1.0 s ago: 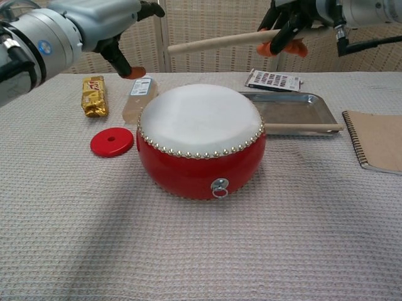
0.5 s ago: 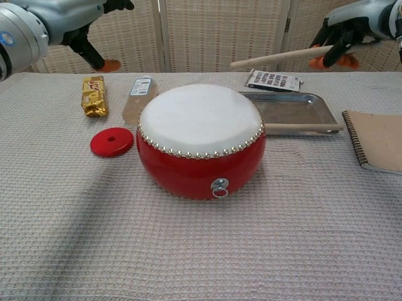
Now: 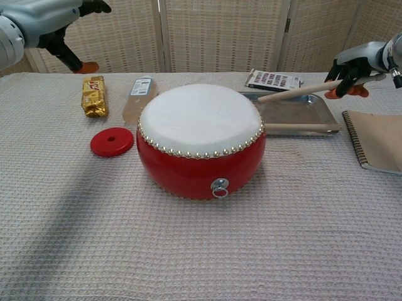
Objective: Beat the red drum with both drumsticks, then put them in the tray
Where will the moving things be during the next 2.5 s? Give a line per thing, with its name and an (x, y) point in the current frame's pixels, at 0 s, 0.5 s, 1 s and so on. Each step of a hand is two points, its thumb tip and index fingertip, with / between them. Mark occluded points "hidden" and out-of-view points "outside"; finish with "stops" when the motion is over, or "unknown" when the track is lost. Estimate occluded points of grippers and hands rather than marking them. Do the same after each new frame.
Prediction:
wooden drumstick: (321, 88) (313, 98) (305, 110) (300, 119) stops
left robot hand: (97, 66)/(109, 10) (97, 69)/(111, 14) (99, 68)/(113, 13) (89, 64)/(102, 9) (66, 56)/(75, 2) outside
right robot hand: (327, 95)/(327, 83) (320, 104)/(319, 93) (316, 108)/(309, 91) (318, 101)/(306, 78) (329, 83)/(315, 61) outside

